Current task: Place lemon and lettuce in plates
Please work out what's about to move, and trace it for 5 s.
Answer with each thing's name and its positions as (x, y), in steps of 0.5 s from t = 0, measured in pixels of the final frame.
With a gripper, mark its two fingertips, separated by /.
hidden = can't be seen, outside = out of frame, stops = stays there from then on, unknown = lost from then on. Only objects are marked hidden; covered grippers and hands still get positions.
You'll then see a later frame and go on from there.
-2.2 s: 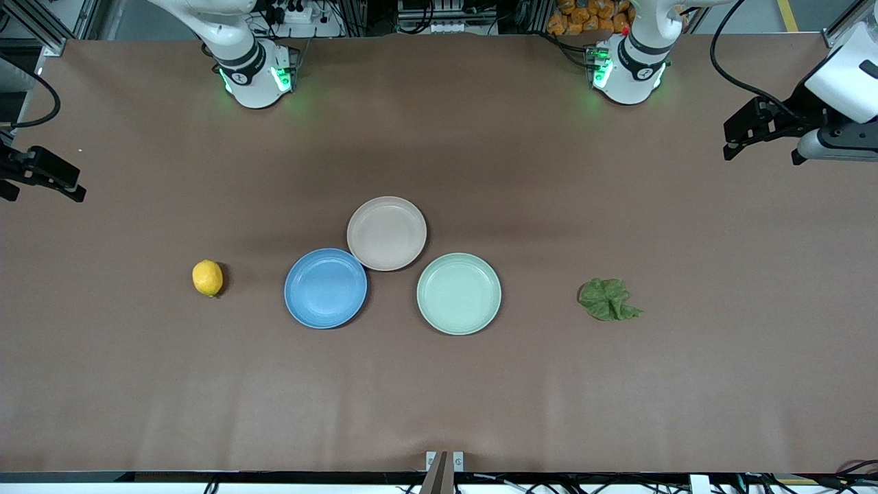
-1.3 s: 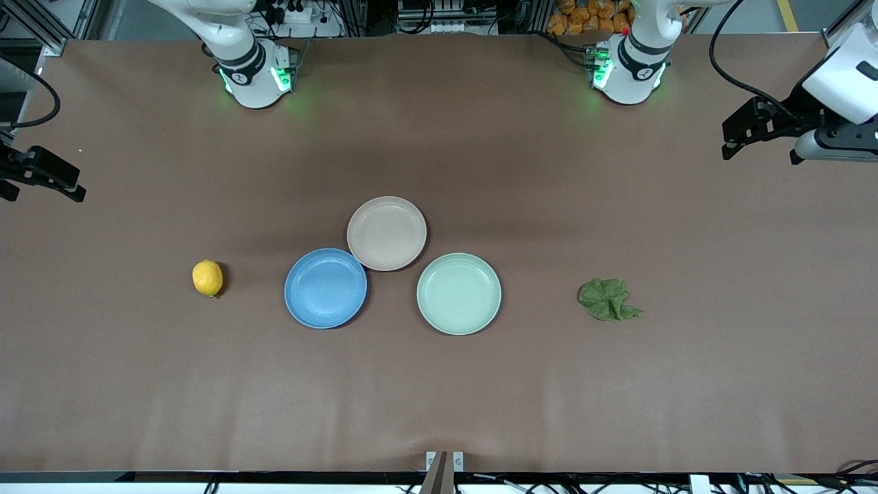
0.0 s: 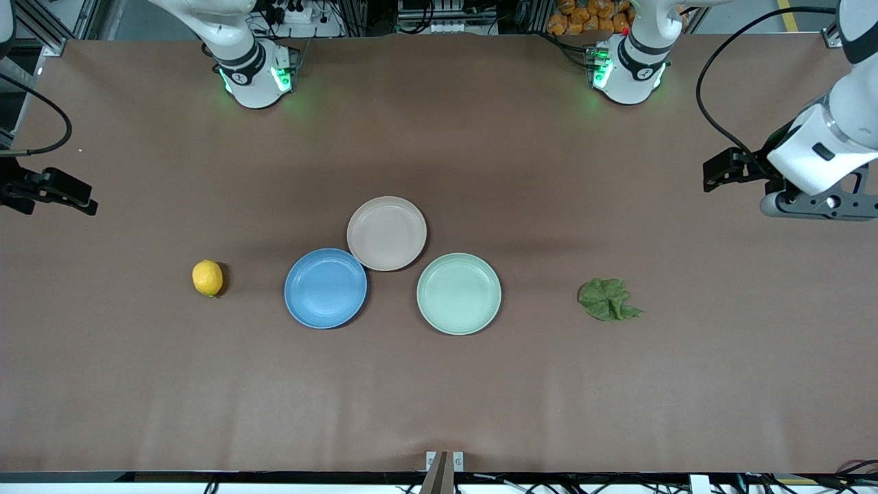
robot's left gripper: (706, 188)/(763, 191) (685, 228)/(737, 229) (673, 263)/(721, 262) (654, 287)/(698, 286) (624, 296)/(666, 296) (604, 299)/(643, 300) (598, 302)/(635, 303) (592, 303)/(628, 303) (588, 301)/(624, 302) (587, 300)/(622, 300) (583, 298)/(617, 299)
robot's right gripper: (36, 209)/(93, 210) (42, 217)/(97, 218) (54, 218)/(107, 219) (73, 229)/(123, 231) (115, 257)/(159, 258) (140, 265)/(181, 266) (167, 277)/(204, 278) (178, 280)/(214, 280) (184, 281)/(219, 281) (190, 283)/(224, 282) (196, 283)/(224, 283)

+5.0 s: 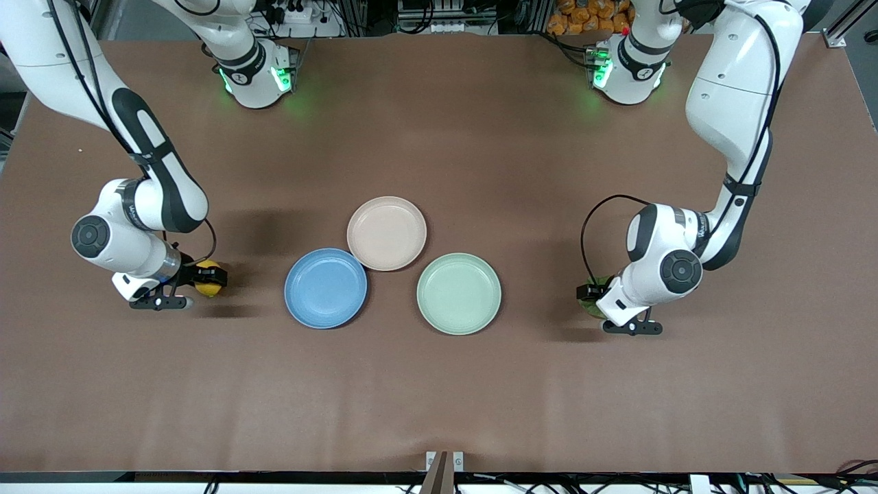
yellow lemon: (207, 277) (207, 277) (206, 278) (215, 281) (241, 285) (272, 286) (293, 287) (305, 288) (317, 288) stops
green lettuce leaf: (608, 299) (610, 301) (614, 303) (619, 307) (610, 302) (592, 291) hidden hidden hidden hidden (468, 217)
robot's left gripper: (583, 298)/(617, 299) (594, 301)/(608, 301) (600, 304)/(602, 304) (607, 308)/(609, 308) (602, 303)/(604, 303) (578, 289)/(580, 289) (558, 275)/(559, 275) (522, 250)/(524, 250) (498, 235)/(500, 235) (474, 217)/(475, 217) (459, 209)/(461, 209)
robot's right gripper: (196, 283)/(224, 283) (199, 284)/(221, 283) (197, 283)/(220, 282) (202, 287)/(225, 285) (229, 293)/(253, 289) (261, 292)/(283, 290) (290, 291)/(312, 291) (303, 293)/(325, 294) (308, 292)/(330, 293) (300, 294)/(333, 296) (289, 296)/(324, 298)

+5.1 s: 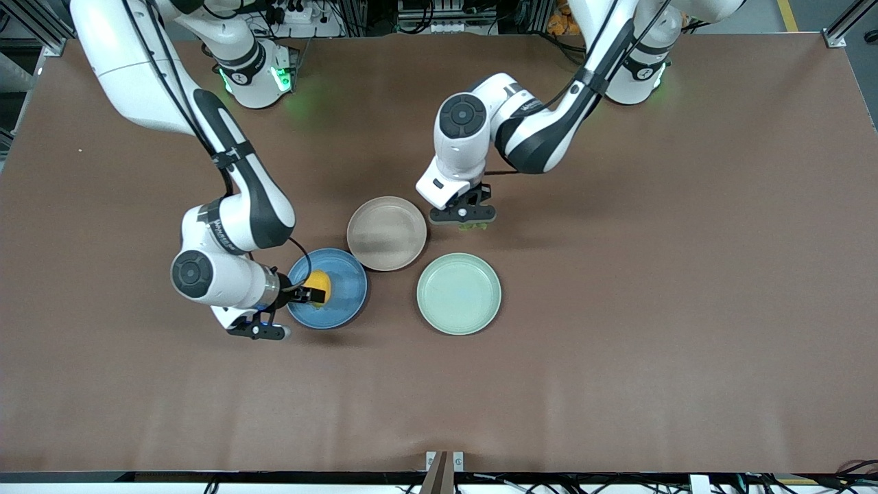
green lettuce leaf: (468, 217) (454, 217) (434, 217) (414, 218) (396, 217) (385, 214) (374, 217) stops
robot's left gripper: (457, 207)/(458, 207) (443, 206)/(444, 205) (419, 207)/(421, 207) (396, 211)/(397, 211) (384, 212)/(385, 212) (368, 199)/(386, 197) (372, 219)/(407, 213) (419, 243)/(455, 232) (491, 279)/(529, 264) (537, 295)/(576, 278) (591, 292)/(628, 270)
robot's right gripper: (286, 295)/(321, 298) (257, 289)/(291, 296) (221, 288)/(256, 297) (161, 283)/(196, 298) (137, 271)/(174, 287) (120, 244)/(159, 261) (102, 221)/(145, 238) (106, 211)/(152, 226) (87, 213)/(135, 229) (63, 221)/(112, 238) (39, 235)/(82, 255)

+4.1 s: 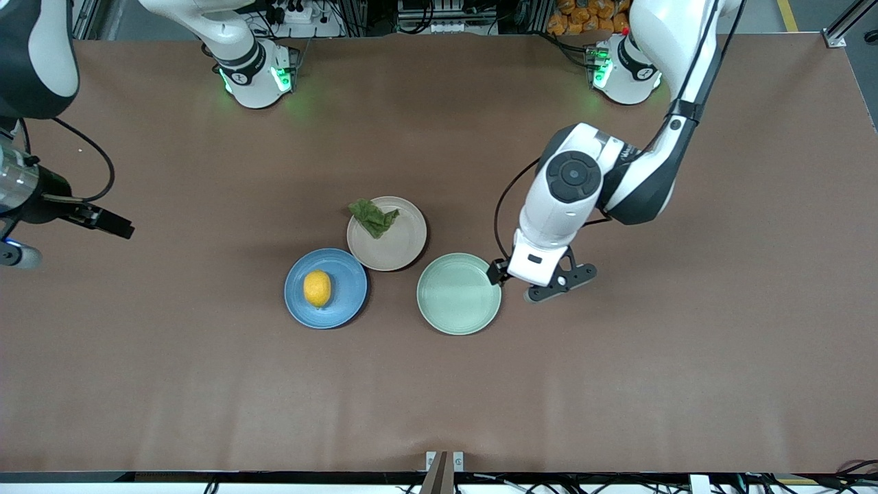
robot's left gripper: (499, 282)/(537, 266) (549, 298)/(587, 280) (606, 286)/(642, 263) (618, 243)/(654, 220) (631, 210)/(669, 191) (667, 231)/(710, 216) (683, 202)/(735, 194) (693, 179)/(749, 177) (703, 173)/(761, 171) (700, 170)/(759, 171) (703, 164)/(764, 169)
robot's right gripper: (81, 216)/(129, 232) (58, 223)/(108, 240) (33, 235)/(72, 257) (24, 237)/(60, 259) (24, 228)/(62, 249) (32, 219)/(84, 235) (26, 215)/(79, 231) (38, 197)/(89, 213) (46, 192)/(96, 208) (33, 202)/(85, 215) (18, 208)/(75, 215)

